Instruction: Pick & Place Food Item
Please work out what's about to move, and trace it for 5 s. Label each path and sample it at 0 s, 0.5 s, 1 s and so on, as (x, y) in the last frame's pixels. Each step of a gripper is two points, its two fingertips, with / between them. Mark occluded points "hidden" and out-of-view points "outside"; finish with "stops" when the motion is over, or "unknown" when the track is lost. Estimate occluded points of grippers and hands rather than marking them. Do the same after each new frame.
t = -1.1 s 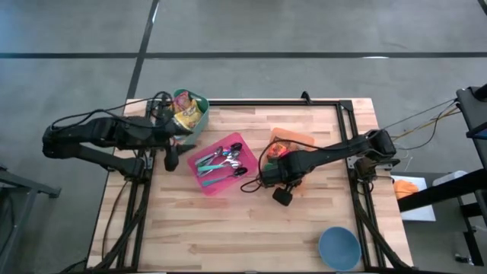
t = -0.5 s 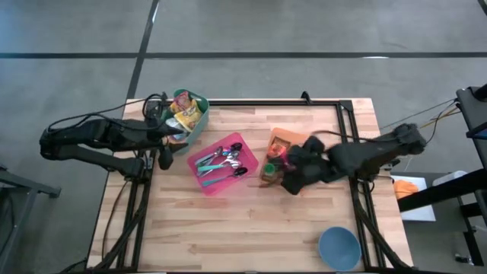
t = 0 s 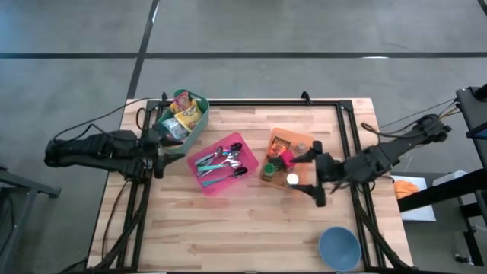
robot's left gripper: (184, 143)/(185, 155) (186, 146)/(187, 158) (190, 150)/(192, 161) stops
robot's right gripper: (287, 184)/(289, 161) (297, 178)/(290, 157) (296, 173)/(290, 154) (303, 175)/(297, 157) (307, 177)/(301, 158) stops

